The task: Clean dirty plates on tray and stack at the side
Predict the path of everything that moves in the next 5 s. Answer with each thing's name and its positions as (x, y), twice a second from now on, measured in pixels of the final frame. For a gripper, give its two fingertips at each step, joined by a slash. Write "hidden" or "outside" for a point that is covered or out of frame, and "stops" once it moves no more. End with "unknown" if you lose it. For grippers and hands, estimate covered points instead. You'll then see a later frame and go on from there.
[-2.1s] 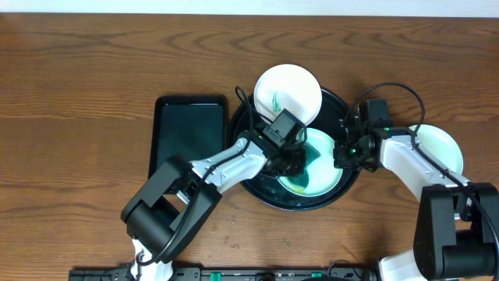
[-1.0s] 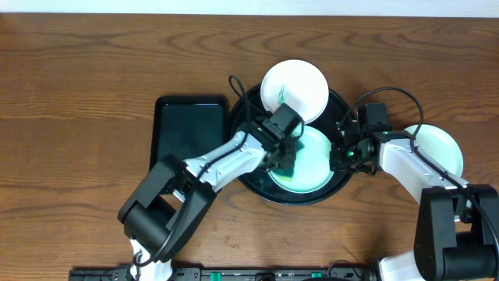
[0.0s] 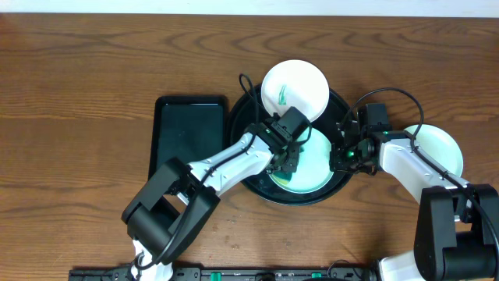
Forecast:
mint green plate: (300, 159) (300, 159) (300, 160) (298, 160) (297, 160) (301, 162) (313, 146) (245, 107) (196, 103) (196, 91) (201, 95)
green and yellow sponge: (286, 162) (302, 158) (285, 157) (252, 156) (196, 156) (181, 157) stops
robot's left gripper: (283, 161)/(285, 162) (308, 163)/(310, 164) (269, 159)/(271, 159) (246, 144)/(248, 144) (182, 150)/(187, 149) (170, 144)/(198, 136) (158, 138)/(190, 129) stops
robot's right gripper: (331, 164)/(331, 164) (331, 164)/(331, 164) (331, 164)/(331, 164) (330, 164)/(330, 164) (330, 164)/(330, 164) (335, 164)/(335, 164) (348, 147)/(348, 147) (276, 103)/(276, 103) (231, 93)/(231, 93) (238, 80)/(238, 80) (238, 82)/(238, 82)

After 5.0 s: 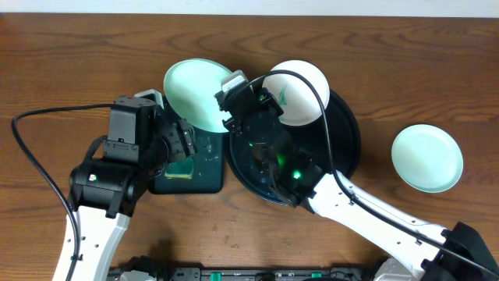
mint green plate: (201, 95) (200, 101) (199, 87) (199, 82) (245, 107) (320, 124) (430, 159) (440, 164) (434, 161) (430, 158) (428, 156)
robot's right gripper: (238, 82)/(238, 82) (233, 85)/(233, 85) (231, 78)/(231, 78) (230, 74)/(230, 74) (277, 95)/(277, 95) (389, 113)/(389, 113) (479, 195)/(479, 195) (468, 175)/(474, 189) (393, 113)/(403, 120) (316, 93)/(338, 91) (323, 104)/(327, 104)

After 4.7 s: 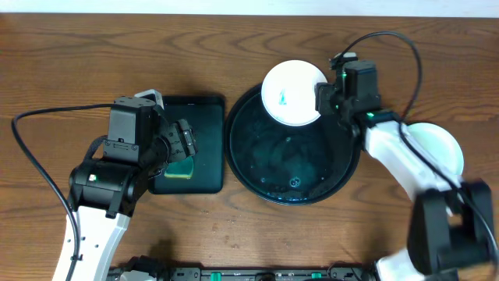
white plate: (296, 93) (294, 104) (292, 129) (292, 156) stops
green and yellow sponge: (181, 157) (181, 157) (181, 157) (181, 157) (181, 157) (180, 156) (181, 154) (182, 157) (214, 149) (269, 155) (283, 159)
robot's left gripper: (158, 138)/(191, 129) (158, 138)/(191, 129) (158, 138)/(191, 129) (159, 140)/(191, 131) (168, 163)/(195, 156) (174, 153)/(185, 151) (175, 153)/(177, 153) (181, 154)/(183, 153) (204, 136)/(206, 136) (278, 145)/(280, 145) (283, 160)/(285, 160)
robot's right gripper: (316, 88)/(337, 88) (323, 102)/(323, 102) (336, 127)/(336, 127) (317, 156)/(325, 159) (330, 121)/(341, 121) (330, 142)/(341, 142) (338, 140)/(352, 141) (331, 147)/(348, 148) (319, 153)/(324, 153) stops

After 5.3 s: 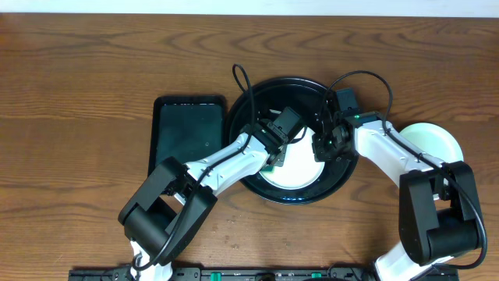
white plate: (290, 155) (290, 155) (289, 155) (289, 155) (288, 154) (287, 153) (286, 153) (286, 153) (286, 153) (286, 153) (275, 143)
green and yellow sponge: (274, 153) (281, 159) (288, 164) (292, 165) (294, 163) (296, 160) (287, 160) (266, 148) (237, 145) (204, 151) (184, 155)
robot's left gripper: (261, 148)/(263, 149) (296, 149)/(298, 150) (303, 166)/(305, 166) (275, 157)/(277, 158) (257, 141)/(259, 141) (293, 149)/(297, 149) (292, 163)/(294, 163) (255, 147)/(257, 147) (208, 109)/(210, 109) (172, 142)/(178, 140) (169, 149)/(189, 143)

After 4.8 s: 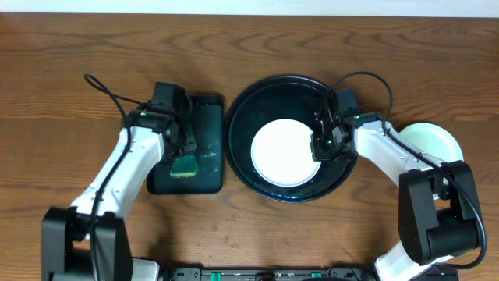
white plate: (286, 153) (259, 128) (215, 105) (188, 108) (191, 94) (189, 94) (232, 100) (315, 98) (405, 131) (435, 160) (434, 164)
robot's left gripper: (173, 149)/(187, 145) (152, 133)/(182, 124) (143, 138)/(177, 128) stops
robot's right gripper: (317, 153)/(317, 153) (319, 137)/(319, 137) (252, 94)/(252, 94) (222, 92)/(222, 92) (226, 82)/(226, 82) (222, 82)/(222, 82) (251, 88)/(251, 88) (329, 88)/(329, 88) (459, 170)/(459, 170) (437, 160)/(448, 178) (345, 144)/(376, 140)

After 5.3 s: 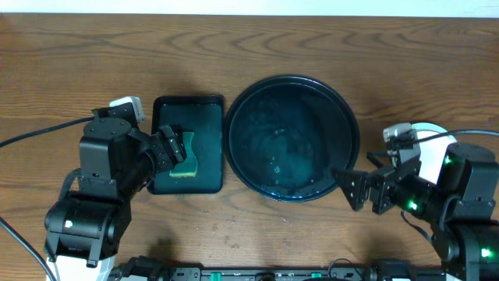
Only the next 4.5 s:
robot's left gripper: (144, 137)/(178, 128) (144, 137)/(178, 128) (144, 137)/(178, 128) (144, 137)/(178, 128) (144, 137)/(178, 128) (142, 139)/(176, 129) (124, 133)/(157, 128) (124, 159)/(155, 153) (128, 163)/(158, 156) (128, 163)/(158, 156)
robot's right gripper: (334, 171)/(366, 157) (346, 156)/(388, 143) (354, 178)/(399, 166) (344, 166)/(385, 156) stops

